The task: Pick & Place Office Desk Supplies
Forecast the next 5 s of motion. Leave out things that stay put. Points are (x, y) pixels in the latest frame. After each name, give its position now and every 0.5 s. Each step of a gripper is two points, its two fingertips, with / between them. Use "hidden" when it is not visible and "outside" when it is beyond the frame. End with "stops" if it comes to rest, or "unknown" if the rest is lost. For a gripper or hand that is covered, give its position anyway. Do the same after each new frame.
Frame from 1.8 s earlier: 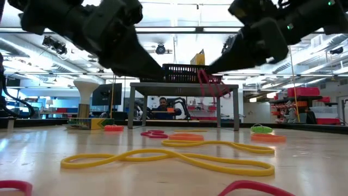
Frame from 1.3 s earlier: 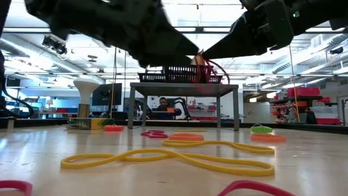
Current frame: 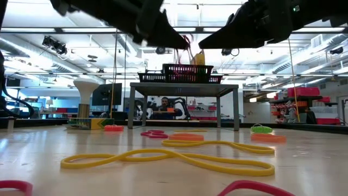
pink rubber band: (184, 56) (159, 33) (153, 60) hidden hidden hidden hidden hidden hidden hidden hidden
robot's left gripper: (187, 45)/(188, 45) (158, 27)/(158, 27) (157, 54)/(157, 54) (163, 70)/(163, 69) (158, 73)/(162, 72) (149, 50)/(150, 49) (128, 54)/(128, 54) (79, 79)/(77, 79) (68, 115)/(60, 120) (76, 112)/(70, 121) (76, 119)/(71, 125)
robot's right gripper: (200, 45)/(199, 45) (194, 44)/(194, 44) (193, 43)/(193, 43) (193, 44)/(193, 44) (191, 46)/(191, 46) (191, 45)/(191, 45) (196, 51)/(196, 51) (239, 61)/(238, 62) (251, 63)/(251, 63) stops

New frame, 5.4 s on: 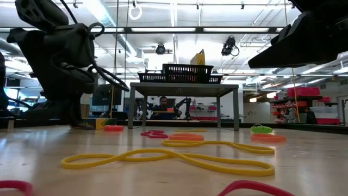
yellow and green crayon box: (94, 124) (94, 124) (95, 124) (96, 124) (100, 117) (114, 99) (136, 75) (163, 70) (171, 89) (180, 83) (188, 77)
red-orange spiral wristband: (114, 128) (114, 128) (114, 128) (114, 128) (114, 128) (107, 129) (98, 131) stops
robot's left gripper: (80, 120)/(76, 126) (79, 120)/(76, 124) (82, 122)/(79, 126) (82, 125)/(79, 129) (83, 120)/(83, 120) (105, 81)/(105, 81) (121, 56)/(121, 56) (154, 45)/(154, 45) (163, 63)/(163, 63) (166, 57)/(166, 56) (171, 52)/(171, 52)
robot's right gripper: (250, 64)/(250, 64) (250, 64)/(250, 64) (250, 64)/(250, 64) (250, 64)/(250, 64) (250, 64)/(250, 64) (250, 64)/(250, 64) (250, 64)/(250, 64) (250, 63)/(250, 63) (218, 72)/(218, 74) (197, 68)/(194, 76) (197, 81)/(194, 87)

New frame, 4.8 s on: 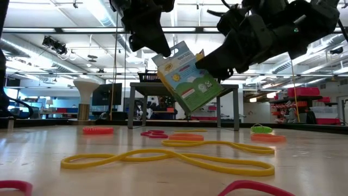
yellow and green crayon box: (188, 79) (189, 75) (185, 57) (182, 49) (178, 48) (174, 46) (173, 85) (175, 106) (178, 107) stops
robot's left gripper: (169, 54)/(169, 54) (171, 49)/(171, 48) (164, 33)/(165, 21) (175, 56)/(177, 46) (175, 50)/(176, 45) (165, 47)/(169, 40) (166, 85)/(175, 81) (173, 104)/(182, 101) (172, 105)/(185, 100) (173, 103)/(188, 97) (174, 83)/(193, 72)
robot's right gripper: (196, 67)/(192, 75) (194, 81)/(192, 84) (190, 62)/(187, 66) (190, 58)/(186, 62) (190, 58)/(187, 64) (224, 80)/(220, 84) (249, 83)/(248, 83) (251, 84)/(251, 84) stops

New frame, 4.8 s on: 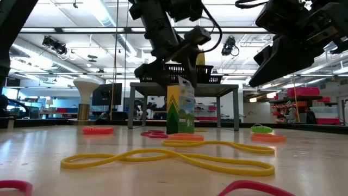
yellow and green crayon box: (181, 108) (181, 108) (181, 108) (181, 108) (181, 108) (181, 108) (181, 105) (181, 101) (179, 72) (180, 37) (188, 47)
robot's left gripper: (175, 96)/(195, 85) (168, 62)/(175, 56) (164, 46)/(165, 44) (117, 39)/(116, 37) (95, 34)/(92, 32) (93, 48)/(90, 47) (91, 55)/(88, 54) (98, 54)/(96, 53) (103, 55)/(102, 55) stops
robot's right gripper: (252, 85)/(251, 85) (247, 77)/(246, 77) (225, 62)/(225, 63) (206, 53)/(206, 53) (187, 54)/(195, 61) (170, 66)/(197, 82) (168, 93)/(194, 105) (178, 96)/(190, 101) (178, 63)/(187, 68) (181, 24)/(187, 29) (187, 40)/(193, 43)

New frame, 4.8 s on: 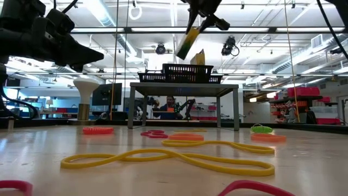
yellow and green crayon box: (187, 44) (189, 52) (191, 61) (191, 62) (188, 65) (186, 66) (187, 66) (191, 65) stops
robot's left gripper: (103, 57)/(103, 56) (102, 56)/(102, 55) (102, 58)/(102, 58) (102, 58)/(102, 58) (100, 60)/(100, 59) (99, 59)/(98, 58) stops
robot's right gripper: (186, 35)/(192, 39) (188, 47)/(194, 50) (189, 55)/(195, 57) (188, 55)/(194, 58) (186, 55)/(194, 59) (186, 55)/(189, 56) (190, 55)/(190, 55) (195, 54)/(195, 54) (196, 55)/(197, 55) (188, 52)/(197, 55) (184, 47)/(202, 53)

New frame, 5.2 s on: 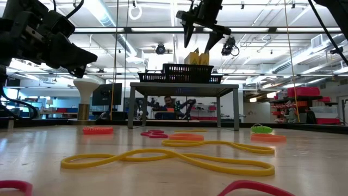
robot's left gripper: (96, 58)/(96, 58) (96, 58)/(96, 58) (96, 59)/(96, 58) (96, 59)/(96, 58) (96, 59)/(95, 59) (96, 59)/(95, 59) (96, 59)/(95, 59) (96, 60)/(96, 59) (98, 61)/(97, 61) (97, 77)/(97, 77) (109, 81)/(109, 80)
robot's right gripper: (186, 48)/(205, 53) (183, 50)/(204, 56) (184, 59)/(202, 63) (185, 61)/(198, 65) (187, 60)/(200, 63) (187, 61)/(200, 64) (185, 61)/(200, 64) (183, 45)/(201, 51) (198, 25)/(199, 25) (191, 54)/(191, 54) (209, 64)/(209, 65)

